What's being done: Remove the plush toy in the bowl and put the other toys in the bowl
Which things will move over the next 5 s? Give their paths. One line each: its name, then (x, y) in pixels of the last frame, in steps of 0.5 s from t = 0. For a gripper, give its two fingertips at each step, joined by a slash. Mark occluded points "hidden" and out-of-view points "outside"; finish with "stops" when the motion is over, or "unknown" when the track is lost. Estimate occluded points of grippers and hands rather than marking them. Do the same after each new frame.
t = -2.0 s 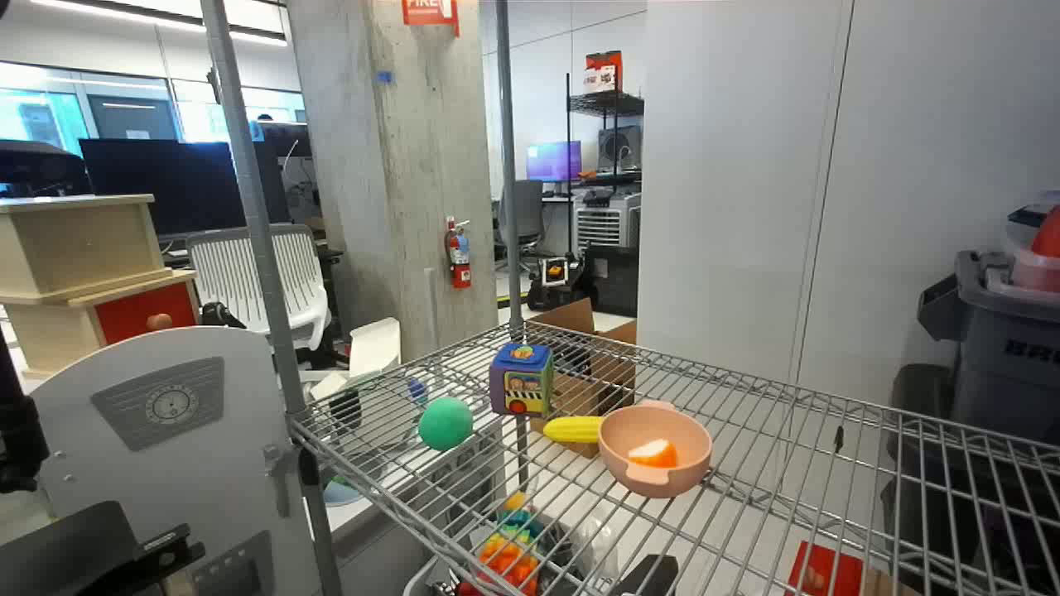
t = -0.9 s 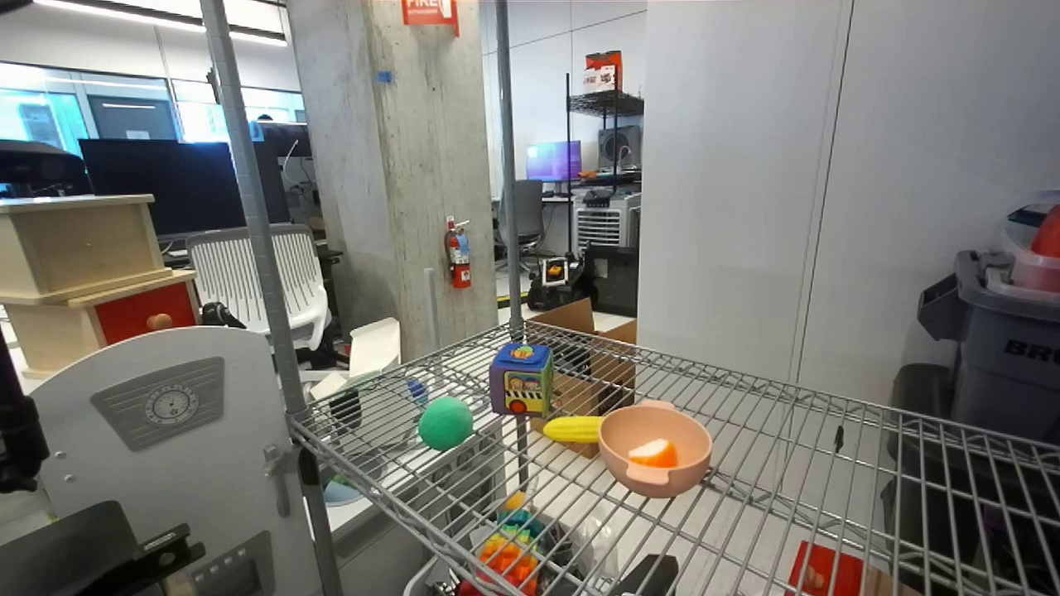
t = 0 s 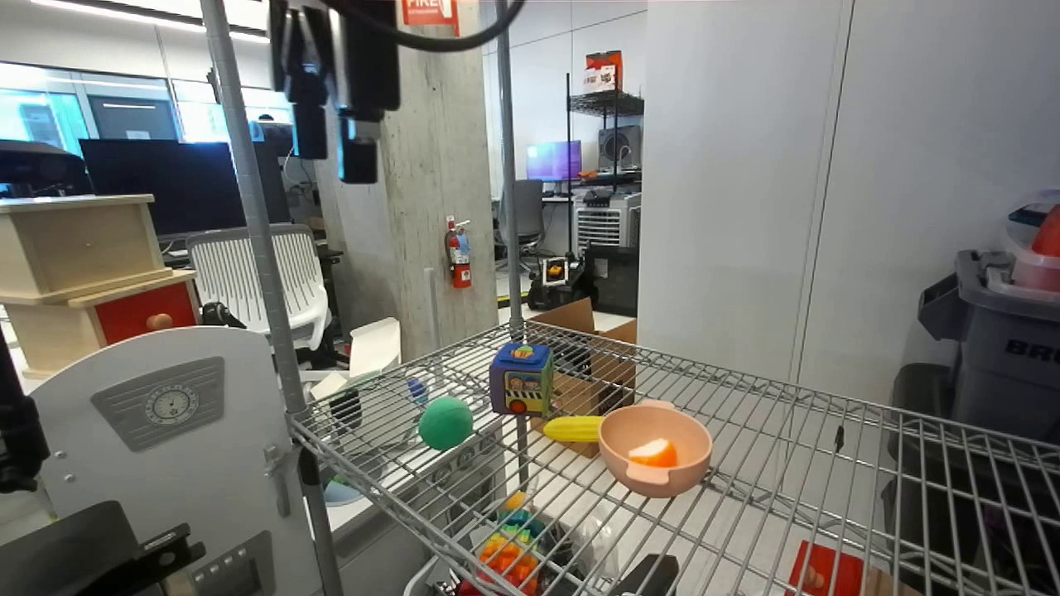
pink bowl: (654, 449) (654, 449) (654, 449) (654, 449) (654, 449) (654, 449) (654, 450) (648, 451) (637, 448) stops
gripper: (362, 180)/(317, 159) (545, 230)/(493, 186) (680, 300)/(627, 247) (695, 343)/(655, 296) (675, 424)/(642, 376) (668, 459)/(638, 409) (663, 464)/(634, 415) (657, 454)/(641, 427) (655, 441)/(654, 440) (657, 438)/(656, 437) (661, 454)/(642, 423)

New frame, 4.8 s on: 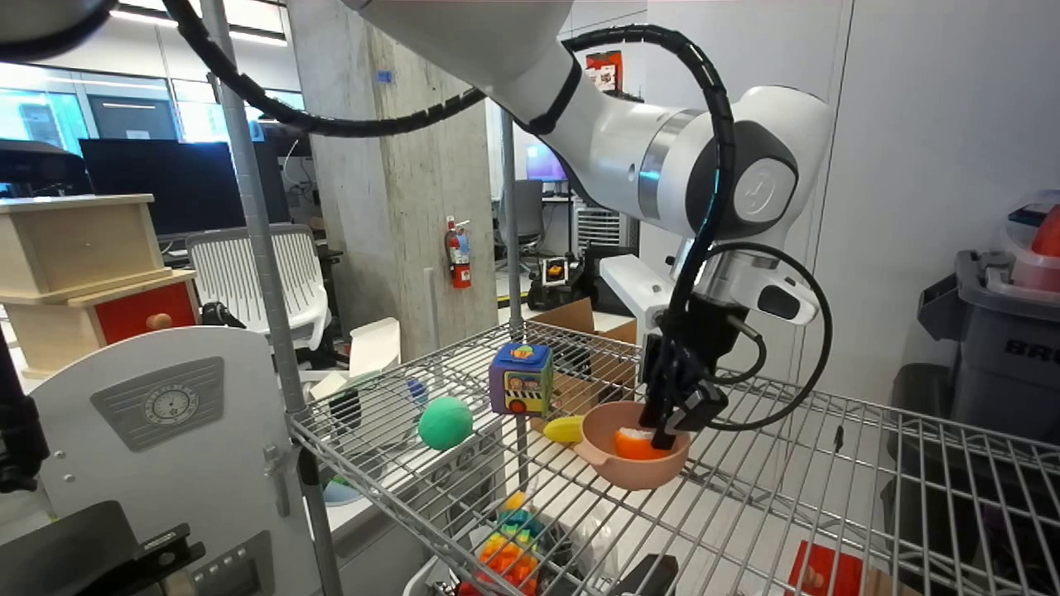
orange and white plush toy: (641, 444) (639, 444) (638, 444) (645, 438) (688, 381) (736, 331) (714, 397) (692, 462) (679, 502) stops
gripper: (660, 448)/(648, 429) (654, 458)/(627, 414) (639, 471)/(615, 428) (637, 473)/(627, 454) (662, 390)/(649, 375) (764, 354)/(749, 339) (704, 460)/(700, 443) (682, 482)/(685, 460) (664, 452)/(670, 418) (590, 381)/(585, 356) (500, 398)/(491, 381)

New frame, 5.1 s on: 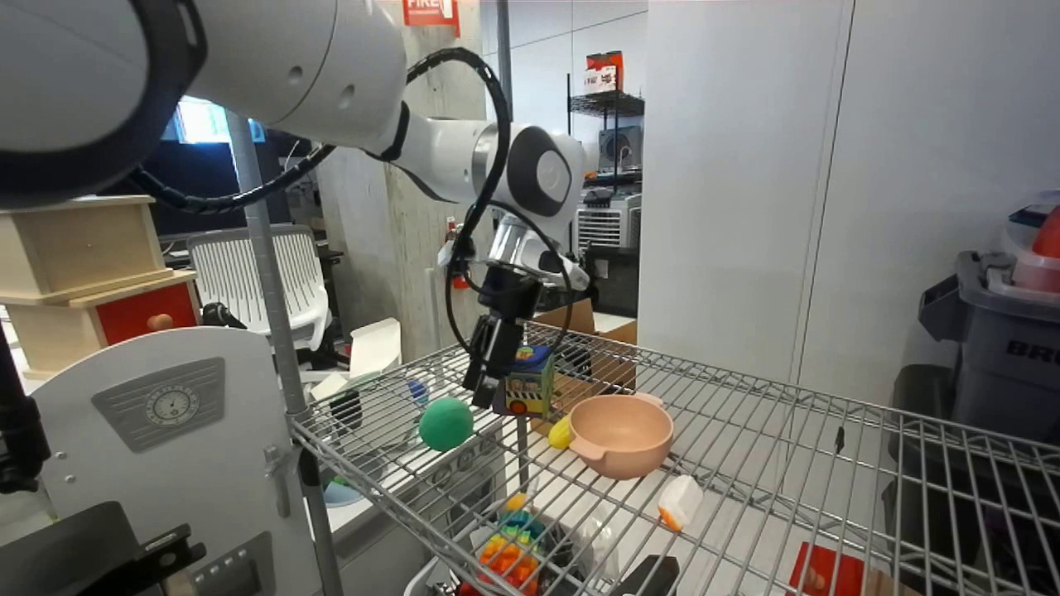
green ball: (446, 422) (457, 415) (469, 407) (485, 398) (563, 361) (624, 377) (674, 390) (645, 386) (630, 405) (623, 423) (619, 424)
gripper: (482, 404)/(472, 389) (447, 425)/(435, 413) (456, 434)/(449, 429) (488, 406)/(484, 403) (566, 371)/(562, 367) (662, 397)/(654, 391) (678, 404)/(669, 397) (636, 394)/(628, 388) (644, 400)/(620, 384) (648, 394)/(615, 375) (594, 365)/(564, 352)

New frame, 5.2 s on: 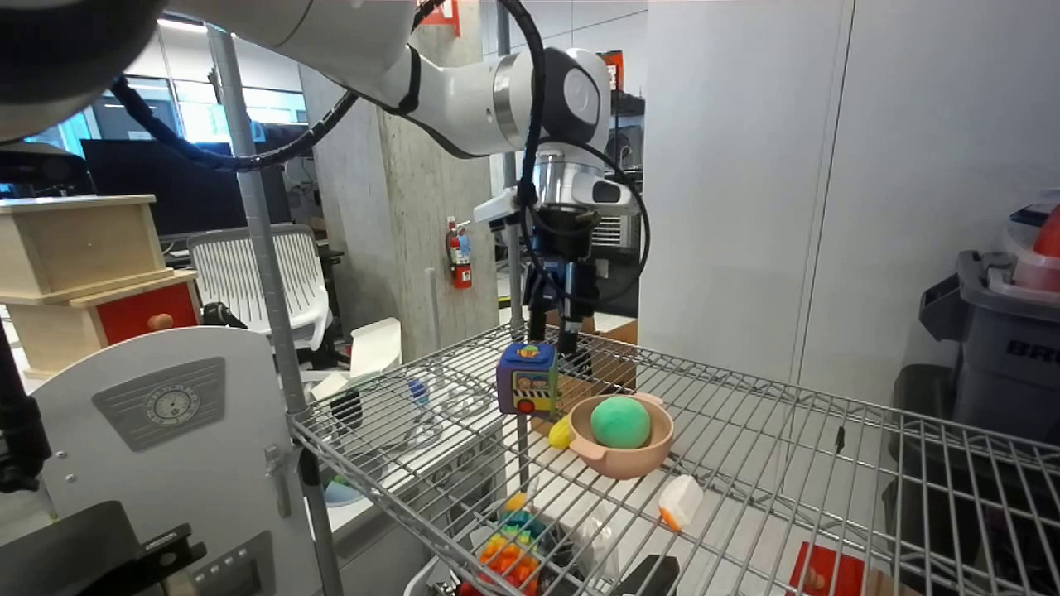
colorful toy cube: (527, 379) (528, 379) (535, 376) (542, 370) (542, 367) (542, 363) (542, 363) (541, 363) (541, 366) (539, 364) (533, 358)
gripper: (566, 352)/(538, 341) (544, 358)/(517, 346) (552, 381)/(528, 363) (552, 373)/(543, 365) (585, 347)/(584, 347) (610, 319)/(610, 319) (578, 338)/(566, 330) (554, 348)/(527, 332) (551, 362)/(523, 344) (549, 360)/(536, 352) (543, 337)/(542, 336)

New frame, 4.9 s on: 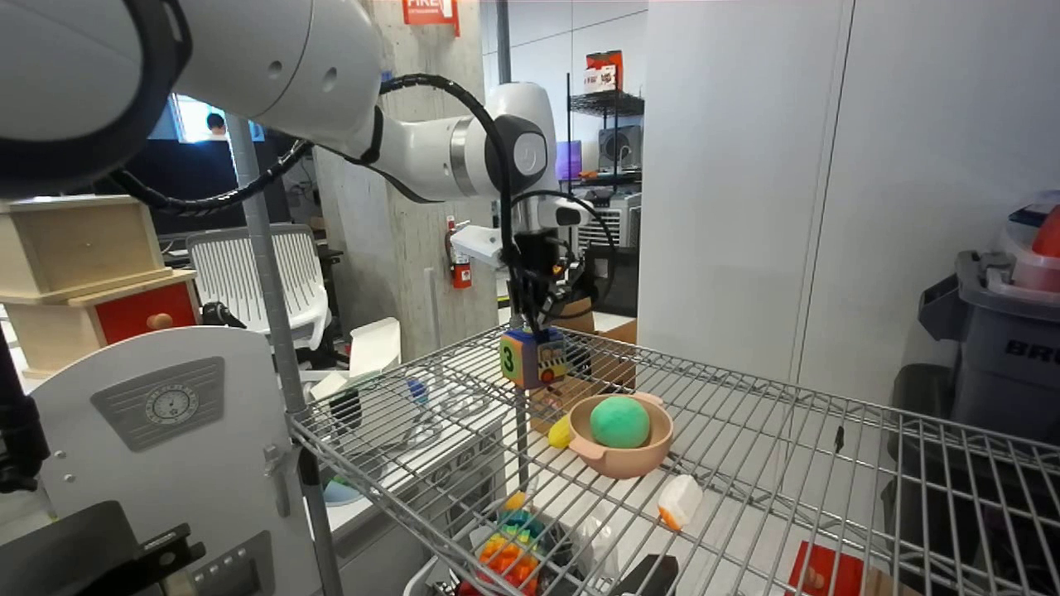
gripper: (543, 342)/(542, 342) (553, 301)/(551, 300) (556, 333)/(538, 324) (548, 365)/(517, 345) (558, 367)/(529, 346) (537, 423)/(512, 403) (502, 444)/(479, 428) (548, 359)/(524, 342) (571, 334)/(547, 311) (548, 384)/(533, 361) (496, 435)/(489, 421)

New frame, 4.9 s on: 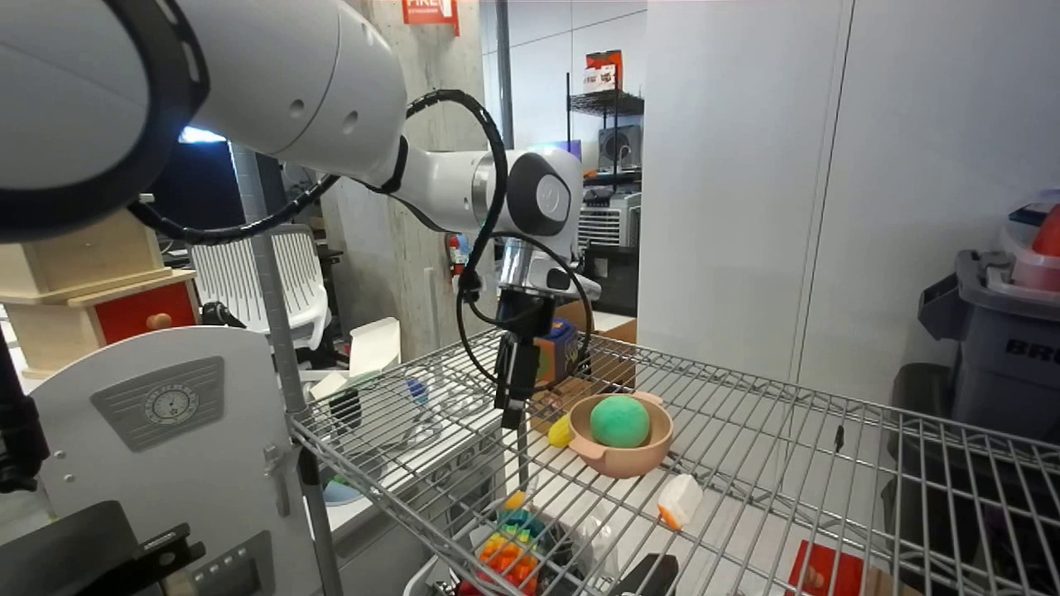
green ball: (619, 424) (619, 424) (619, 424) (627, 428) (632, 431) (633, 431) (634, 432) (640, 436) stops
yellow toy corn: (573, 425) (573, 425) (573, 425) (574, 424) (574, 425) (574, 426) (573, 427) (569, 439) (560, 441) (556, 421) (560, 401)
pink bowl: (621, 435) (621, 435) (621, 435) (629, 439) (633, 441) (635, 442) (636, 444) (645, 448) stops
gripper: (511, 426)/(503, 408) (512, 404)/(503, 389) (558, 373)/(544, 351) (585, 419)/(570, 391) (589, 417)/(574, 388) (593, 419)/(577, 390) (588, 423)/(573, 395) (586, 444)/(574, 421) (582, 447)/(575, 434) (576, 443)/(571, 436) (601, 365)/(596, 359)

